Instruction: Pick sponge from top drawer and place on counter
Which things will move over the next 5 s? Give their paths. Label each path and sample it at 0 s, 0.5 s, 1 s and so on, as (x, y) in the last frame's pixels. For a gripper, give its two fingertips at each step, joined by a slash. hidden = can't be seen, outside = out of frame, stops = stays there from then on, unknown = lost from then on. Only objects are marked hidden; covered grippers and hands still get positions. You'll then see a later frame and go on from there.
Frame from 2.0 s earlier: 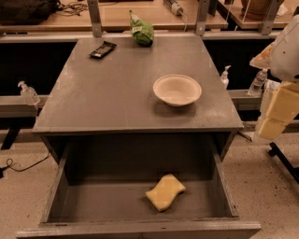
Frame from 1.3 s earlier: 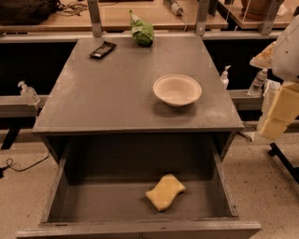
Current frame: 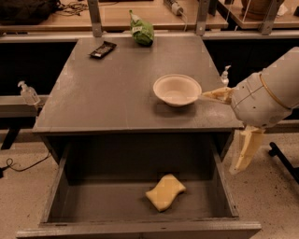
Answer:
robot gripper with yellow fingers: (198, 97)/(232, 172) (183, 114)/(221, 186) (169, 132)/(209, 201) (167, 136)/(209, 201) (165, 140)/(208, 201) (164, 163)/(209, 213) (159, 174)/(206, 217) (153, 176)/(201, 216) (150, 177)/(198, 215) (148, 177)/(195, 214) (146, 177)/(193, 212)

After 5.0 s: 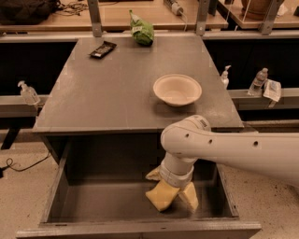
yellow sponge: (165, 192) (165, 192) (165, 193) (167, 194) (166, 191) (165, 180) (165, 170) (160, 151) (147, 121) (128, 96) (114, 80)
robot gripper with yellow fingers: (146, 177)/(193, 212) (149, 182)/(190, 213) (152, 186)/(183, 210) (156, 187)/(177, 204) (155, 184)/(178, 201) (152, 173)/(178, 191) (149, 162)/(179, 181) (143, 144)/(174, 163) (128, 115)/(161, 133) (113, 90)/(143, 108) (101, 74)/(128, 93)

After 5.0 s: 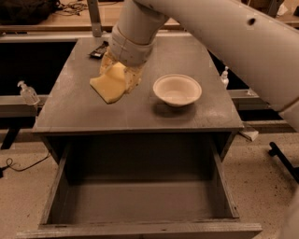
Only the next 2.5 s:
yellow sponge: (114, 80) (112, 81) (109, 83) (108, 85) (112, 93) (115, 99)
robot gripper with yellow fingers: (101, 74)/(128, 93) (102, 75)/(123, 94) (103, 75)/(118, 94) (106, 77)/(114, 96) (110, 77)/(115, 102) (112, 76)/(116, 107)

